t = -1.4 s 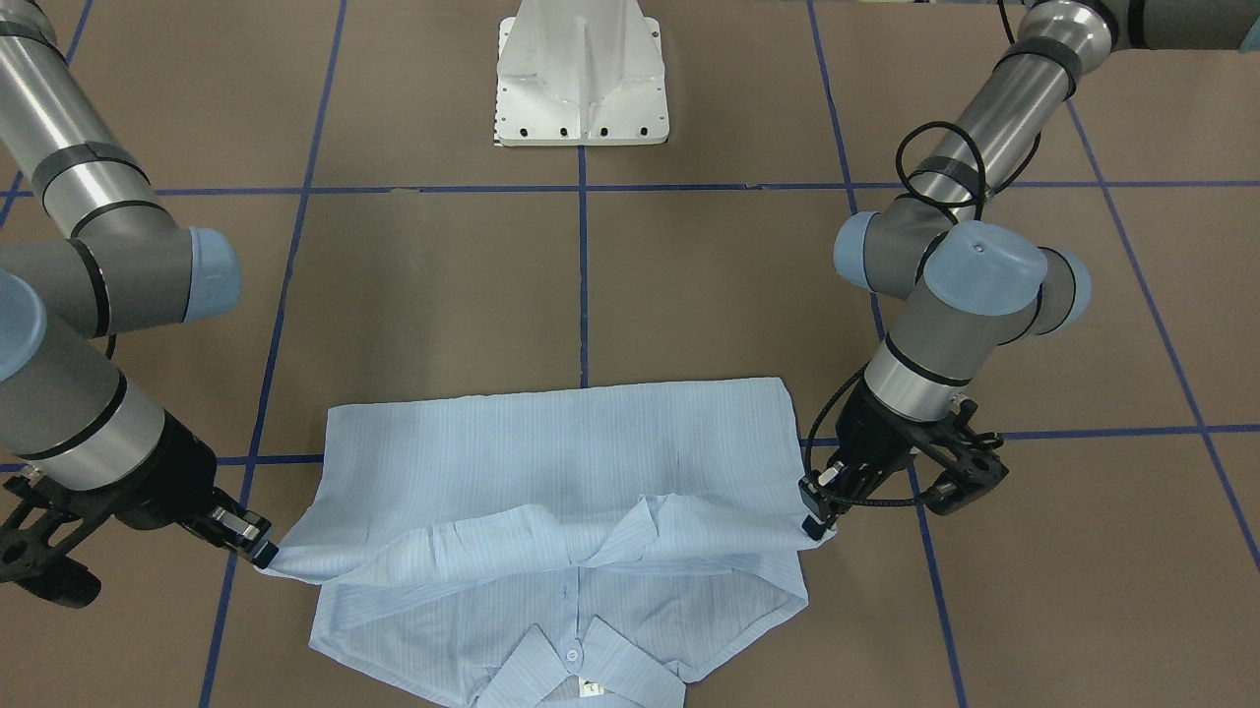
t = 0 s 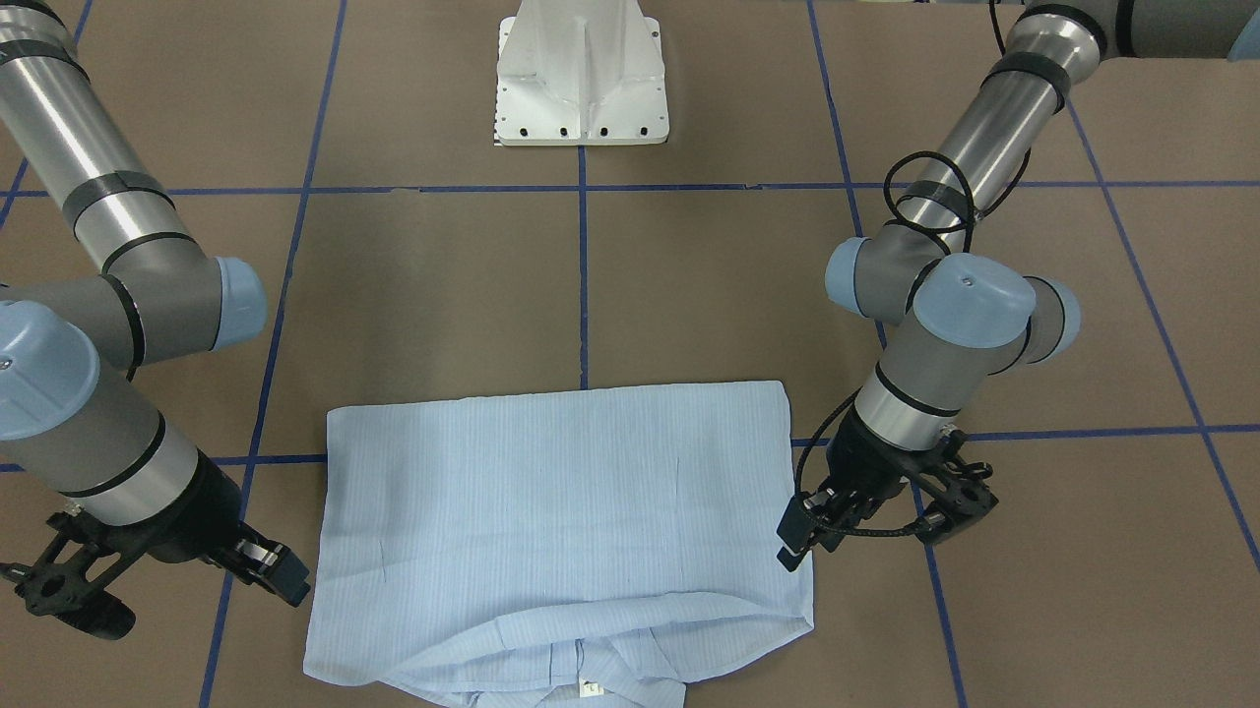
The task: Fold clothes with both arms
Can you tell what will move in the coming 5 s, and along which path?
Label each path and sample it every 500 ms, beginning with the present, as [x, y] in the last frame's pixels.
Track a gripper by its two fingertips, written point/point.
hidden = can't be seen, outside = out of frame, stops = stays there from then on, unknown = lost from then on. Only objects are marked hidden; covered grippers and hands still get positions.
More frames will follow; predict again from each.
light blue shirt: [557, 539] [557, 539] [557, 539] [557, 539] [557, 539] [557, 539] [557, 539] [495, 476] [420, 401] [391, 334] [394, 272]
robot's left gripper: [821, 550]/[787, 565] [834, 534]/[779, 558] [830, 525]/[775, 547] [827, 523]/[771, 544] [824, 520]/[769, 540] [823, 518]/[767, 538] [822, 518]/[767, 538] [816, 511]/[759, 530] [813, 506]/[755, 526] [810, 500]/[754, 520] [803, 483]/[747, 500]
robot's right gripper: [299, 595]/[259, 577] [346, 528]/[279, 511] [368, 456]/[304, 446] [380, 438]/[318, 428] [375, 436]/[313, 425] [364, 435]/[324, 427] [344, 429]/[343, 429] [297, 387]/[297, 387] [248, 238]/[248, 238] [322, 69]/[322, 69] [361, 5]/[348, 11]

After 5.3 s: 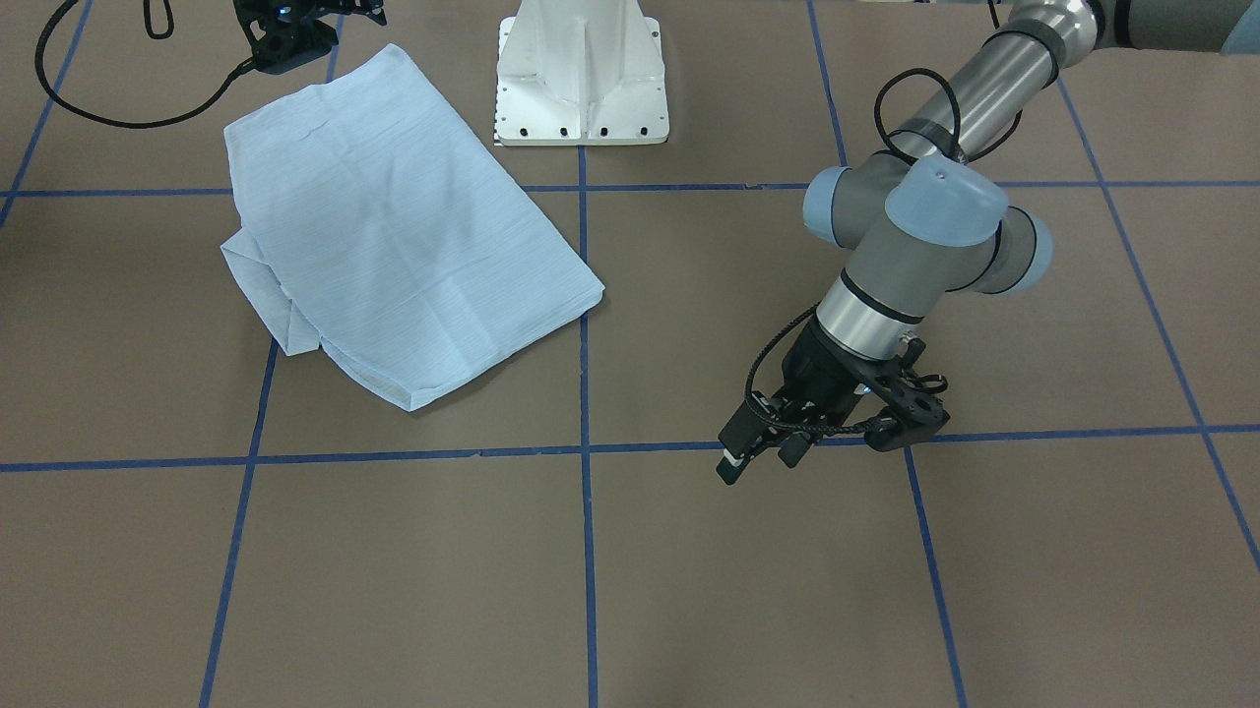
light blue shirt: [396, 232] [396, 232] [396, 232] [396, 232] [396, 232] [396, 232] [396, 232] [409, 245] [432, 268] [471, 317] [501, 365]
robot's left gripper: [782, 465]/[725, 478] [675, 362]/[618, 366] [616, 275]/[560, 283] [614, 280]/[560, 291] [605, 282]/[554, 292] [603, 278]/[554, 288] [590, 280]/[559, 286] [571, 283]/[571, 283] [606, 338]/[606, 338] [644, 442]/[643, 442] [638, 511]/[638, 511]
robot's right gripper: [383, 25]/[342, 42] [386, 90]/[328, 117] [356, 128]/[296, 155] [355, 136]/[294, 163] [352, 138]/[291, 165] [349, 139]/[288, 166] [347, 139]/[286, 166] [343, 141]/[281, 168] [335, 149]/[274, 174] [329, 168]/[267, 191] [325, 181]/[263, 201]

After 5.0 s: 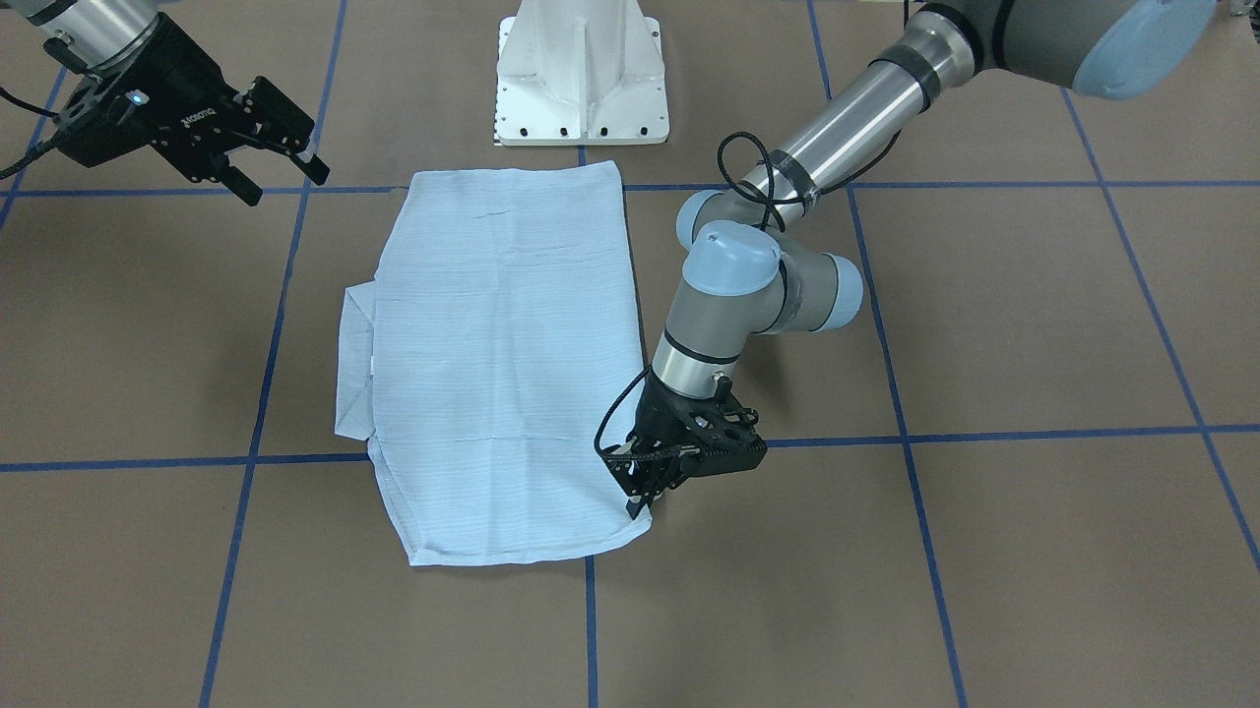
light blue shirt: [504, 370] [517, 390] [531, 410] [538, 421] stops
robot's left gripper: [636, 515]/[635, 515] [638, 549]/[637, 549] [671, 576]/[670, 576] [680, 579]/[663, 582] [701, 569]/[639, 578] [706, 511]/[636, 519] [723, 343]/[661, 349] [689, 229]/[639, 239] [665, 191]/[619, 204] [661, 196]/[620, 210] [659, 206]/[624, 219]

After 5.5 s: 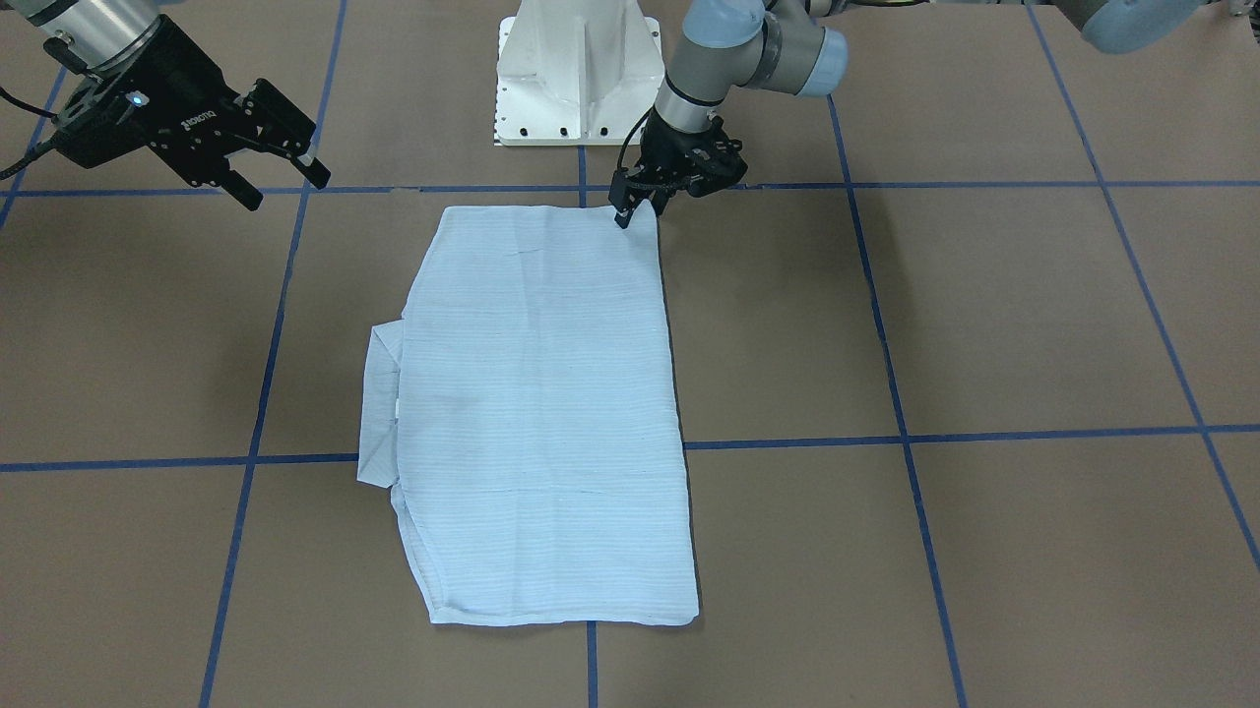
robot's right gripper: [326, 185]/[263, 206] [324, 184]/[262, 205] [323, 184]/[260, 204] [338, 192]/[277, 206] [421, 207]/[360, 204] [496, 212]/[436, 196] [508, 232]/[453, 211] [505, 233]/[452, 209] [501, 233]/[449, 208] stops

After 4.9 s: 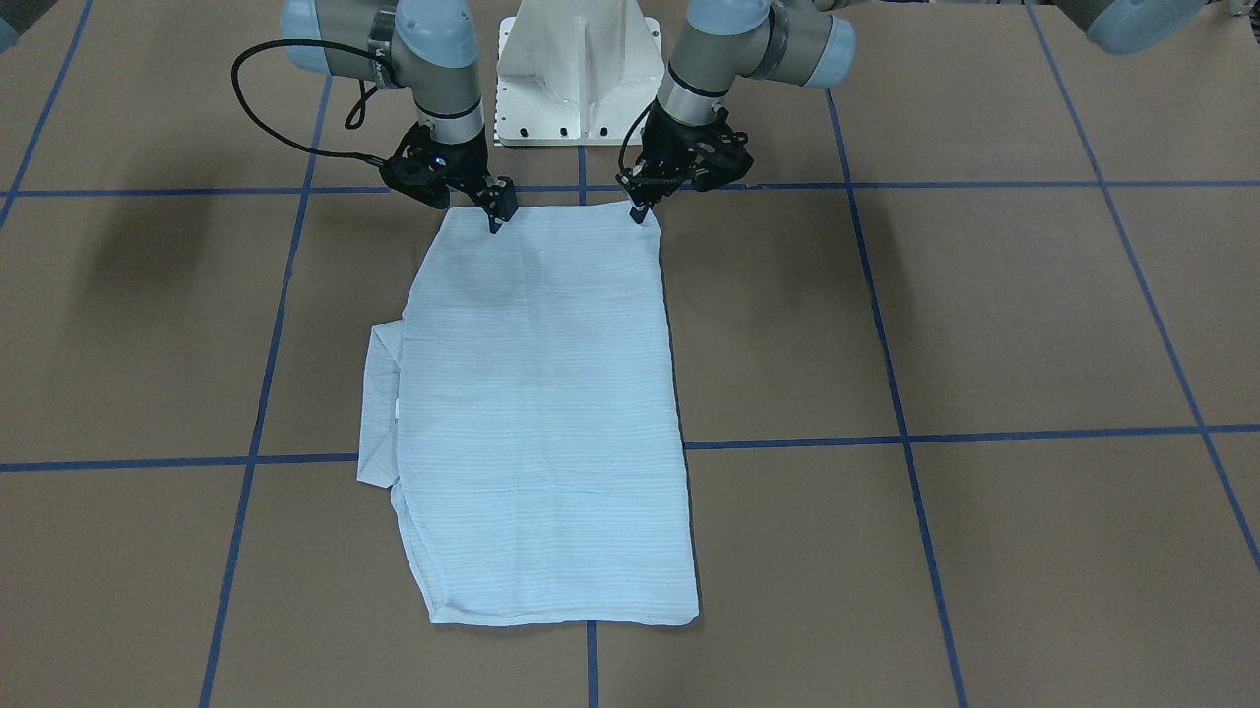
light blue shirt: [538, 421] [538, 421] [538, 421] [538, 421] [538, 421] [538, 421] [538, 421] [538, 416] [540, 400] [546, 366] [553, 319]
robot's left gripper: [636, 221]/[635, 221] [636, 222]/[635, 222] [636, 222]/[635, 222] [636, 222]/[635, 222] [635, 221]/[634, 222] [636, 221]/[635, 222] [636, 222]/[635, 223] [633, 218]/[632, 219] [626, 182]/[626, 183] [630, 155]/[629, 155] [639, 106]/[638, 106]
robot's right gripper: [494, 230]/[442, 206] [497, 224]/[445, 201] [498, 224]/[451, 203] [495, 225]/[453, 207] [492, 226]/[455, 209] [486, 225]/[462, 215] [476, 223]/[475, 222] [479, 219]/[479, 219] [486, 199]/[486, 199] [497, 152]/[497, 151] [510, 109]/[510, 108]

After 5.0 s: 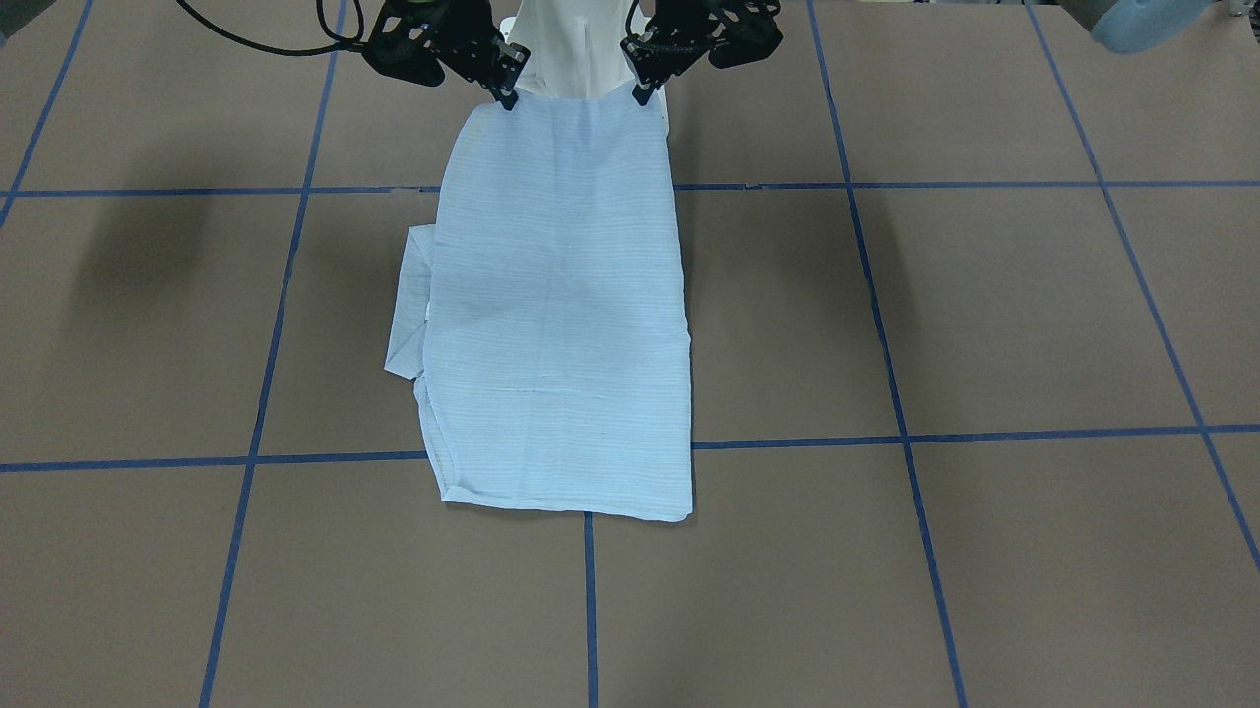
light blue shirt: [553, 315] [553, 340] [553, 365] [553, 387] [554, 392] stops
robot's left gripper: [639, 104]/[638, 104] [648, 146]/[647, 146] [649, 240]/[648, 240] [657, 357]/[656, 357] [661, 406]/[660, 406] [662, 443]/[661, 443] [660, 457]/[659, 457] [664, 463]/[663, 463] [664, 462]/[653, 468] [741, 482]/[693, 512] [789, 464]/[742, 493]
robot's right gripper: [510, 109]/[510, 108] [492, 169]/[491, 169] [489, 243]/[488, 243] [470, 319]/[469, 319] [485, 383]/[484, 383] [485, 433]/[484, 433] [470, 444]/[469, 444] [464, 448]/[464, 447] [469, 453]/[461, 449] [488, 463]/[436, 441] [543, 420]/[474, 408]

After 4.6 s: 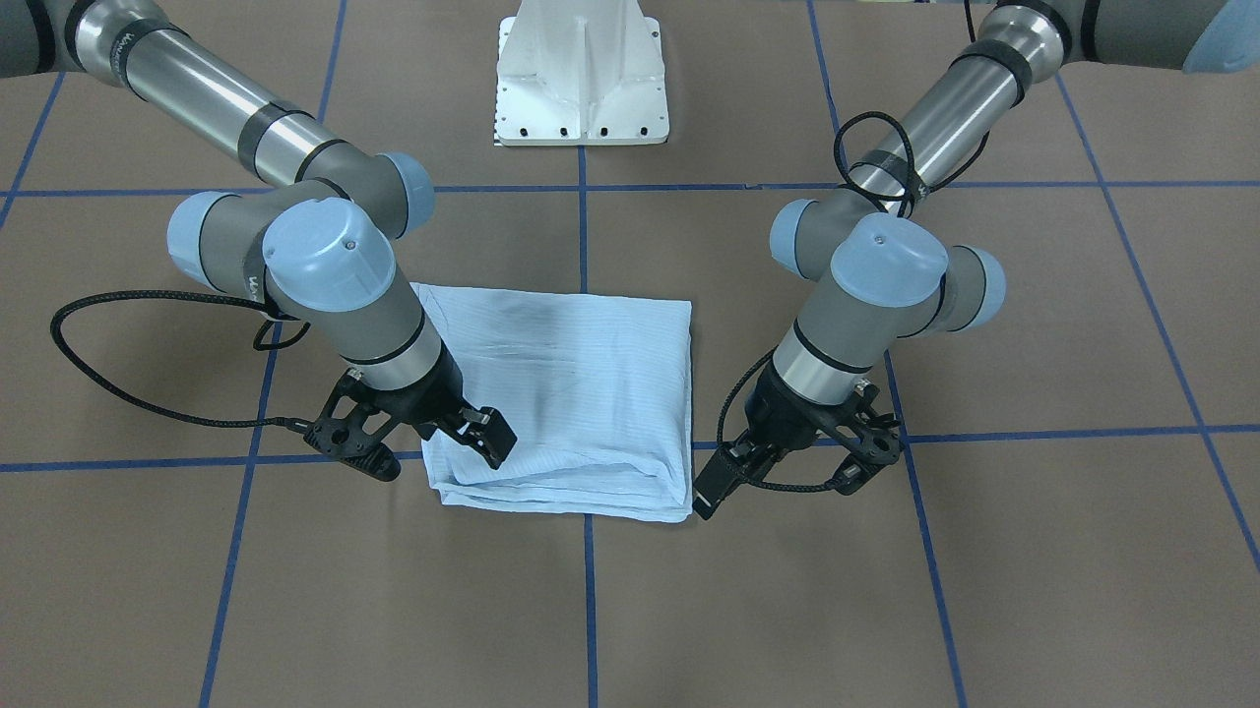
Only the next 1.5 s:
robot's left gripper: [750, 481]/[702, 512] [808, 460]/[761, 486] [836, 454]/[787, 475] [841, 454]/[793, 475]
robot's right gripper: [498, 459]/[435, 434] [555, 411]/[484, 404] [573, 419]/[502, 425] [581, 454]/[510, 461]

